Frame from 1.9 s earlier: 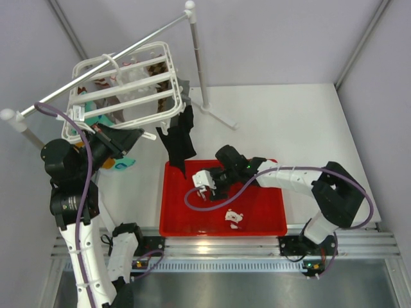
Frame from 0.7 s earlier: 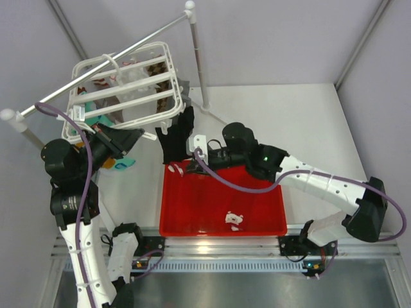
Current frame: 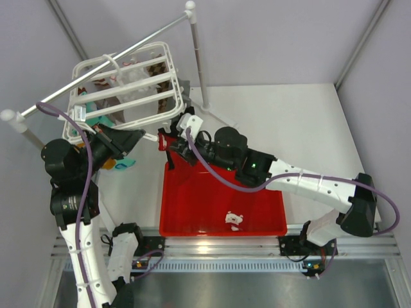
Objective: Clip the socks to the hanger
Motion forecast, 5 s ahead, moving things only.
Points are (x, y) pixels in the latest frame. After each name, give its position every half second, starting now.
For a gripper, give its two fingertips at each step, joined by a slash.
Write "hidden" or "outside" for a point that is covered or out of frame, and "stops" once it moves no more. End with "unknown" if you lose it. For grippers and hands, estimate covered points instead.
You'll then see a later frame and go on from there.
red Santa sock: (175, 156) (171, 152) (168, 151) (167, 150) (176, 143) (178, 142) (181, 141) (175, 143) (159, 150) (160, 157) (168, 157)
robot's left gripper: (142, 130)/(142, 130) (143, 131)/(143, 131) (143, 131)/(143, 131) (141, 133)/(146, 130) (123, 132)/(132, 131) (117, 141)/(128, 138) (114, 140)/(123, 137) (113, 134)/(118, 133) (119, 134)/(122, 133) (130, 138)/(133, 139) (133, 139)/(136, 140)
robot's right gripper: (168, 145)/(169, 144) (166, 137)/(166, 136) (161, 142)/(162, 141) (162, 140)/(162, 139) (168, 126)/(168, 126) (172, 122)/(172, 121) (173, 124)/(173, 123) (173, 125)/(173, 124) (169, 137)/(175, 125) (152, 150)/(154, 138) (141, 160)/(143, 148)

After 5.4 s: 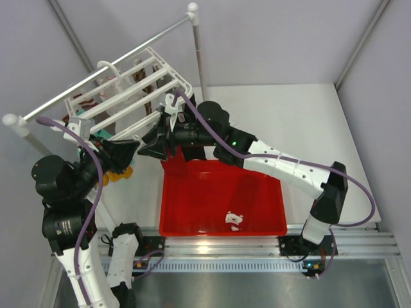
red Santa sock: (172, 156) (176, 156) (172, 156) (172, 156) (173, 154) (173, 152) (173, 148) (174, 148) (173, 152) (167, 153) (167, 154)
white clip hanger: (127, 95) (127, 93) (127, 92) (133, 90) (135, 89) (133, 87) (135, 87) (137, 88) stops
robot's left gripper: (134, 140)/(137, 141) (129, 140)/(136, 140) (126, 141)/(129, 140) (132, 144)/(133, 143) (133, 141)/(133, 141) (134, 141)/(134, 141) (137, 141)/(137, 141) (139, 141)/(139, 141) (140, 142)/(140, 142) (135, 143)/(143, 142) (131, 141)/(140, 140)
robot's right gripper: (137, 152)/(139, 142) (135, 150)/(137, 146) (135, 147)/(137, 142) (139, 155)/(142, 145) (136, 150)/(138, 137) (139, 158)/(140, 136) (143, 146)/(145, 137) (142, 148)/(145, 133) (145, 144)/(146, 135) (144, 147)/(144, 142) (145, 147)/(145, 143)

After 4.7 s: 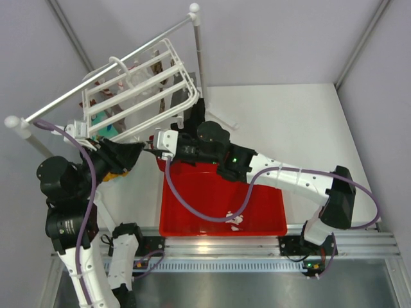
red Santa sock: (164, 154) (169, 154) (154, 153) (154, 153) (166, 143) (166, 144) (166, 145) (162, 142) (158, 143) (156, 148) (163, 152)
white clip hanger: (139, 90) (141, 87) (137, 87) (135, 87) (135, 87) (135, 85) stops
robot's left gripper: (133, 143)/(142, 142) (130, 139)/(140, 137) (130, 132)/(135, 130) (131, 132)/(135, 131) (114, 139)/(126, 138) (122, 138)/(131, 138) (131, 130)/(134, 130) (134, 128)/(135, 128) (136, 129)/(136, 129) (129, 131)/(137, 130) (128, 133)/(136, 132)
robot's right gripper: (144, 149)/(144, 144) (144, 146)/(144, 142) (142, 149)/(142, 148) (141, 149)/(142, 143) (148, 134)/(150, 129) (150, 132)/(153, 126) (148, 140)/(150, 130) (144, 144)/(148, 130) (135, 136)/(140, 124) (134, 136)/(135, 132) (134, 139)/(135, 135)

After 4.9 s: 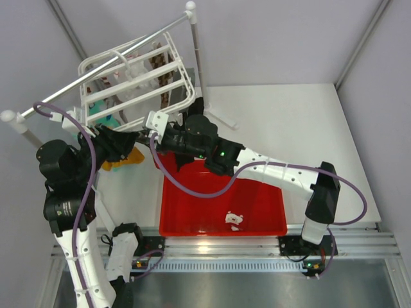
red Santa sock: (163, 152) (164, 151) (169, 148) (169, 146) (167, 144) (165, 144) (168, 149) stops
white clip hanger: (136, 82) (136, 82) (137, 83) (137, 83) (137, 83) (139, 83) (142, 82) (144, 81) (145, 80) stops
robot's left gripper: (129, 133)/(137, 132) (130, 133)/(134, 132) (131, 131)/(131, 131) (132, 130)/(132, 130) (133, 130)/(133, 130) (135, 134)/(144, 132) (135, 131)/(144, 130) (133, 129)/(142, 128) (134, 128)/(142, 127) stops
robot's right gripper: (135, 139)/(136, 135) (134, 139)/(136, 136) (135, 138)/(136, 134) (136, 140)/(139, 132) (141, 137)/(142, 133) (141, 139)/(142, 135) (141, 138)/(142, 134) (140, 137)/(141, 133) (139, 138)/(140, 134) (138, 138)/(139, 134) (139, 146)/(142, 134)

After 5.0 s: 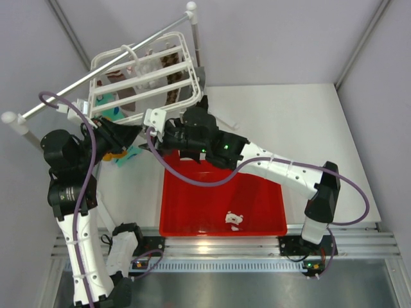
red Santa sock: (241, 205) (241, 205) (241, 205) (241, 205) (241, 205) (241, 205) (221, 193) (218, 191) (217, 191) (209, 187) (182, 175)
robot's right gripper: (139, 146)/(142, 134) (141, 139)/(142, 135) (142, 140)/(143, 136) (160, 169)/(164, 140) (233, 207)/(222, 188) (248, 221)/(235, 211) (221, 198)/(220, 192) (214, 202)/(210, 187) (214, 201)/(211, 193) (202, 187)/(201, 186) (172, 178)/(172, 177)

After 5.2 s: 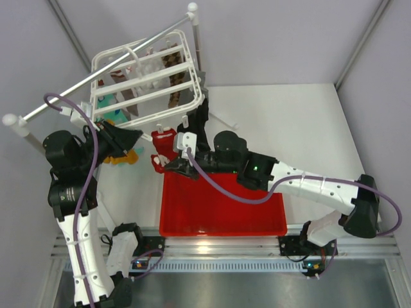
red Santa sock: (172, 171) (167, 159) (168, 158) (168, 157) (168, 156) (168, 153) (167, 153) (165, 153) stops
robot's left gripper: (138, 132)/(141, 131) (139, 132)/(141, 131) (139, 132)/(141, 131) (139, 131)/(141, 131) (139, 132)/(141, 131) (139, 132)/(141, 132) (140, 133)/(143, 132) (141, 132)/(143, 131) (140, 132)/(144, 131) (137, 134)/(147, 129) (131, 141)/(148, 139)
robot's right gripper: (164, 168)/(164, 167) (160, 151)/(161, 150) (162, 151)/(163, 150) (164, 149)/(164, 148) (162, 145)/(162, 144) stops

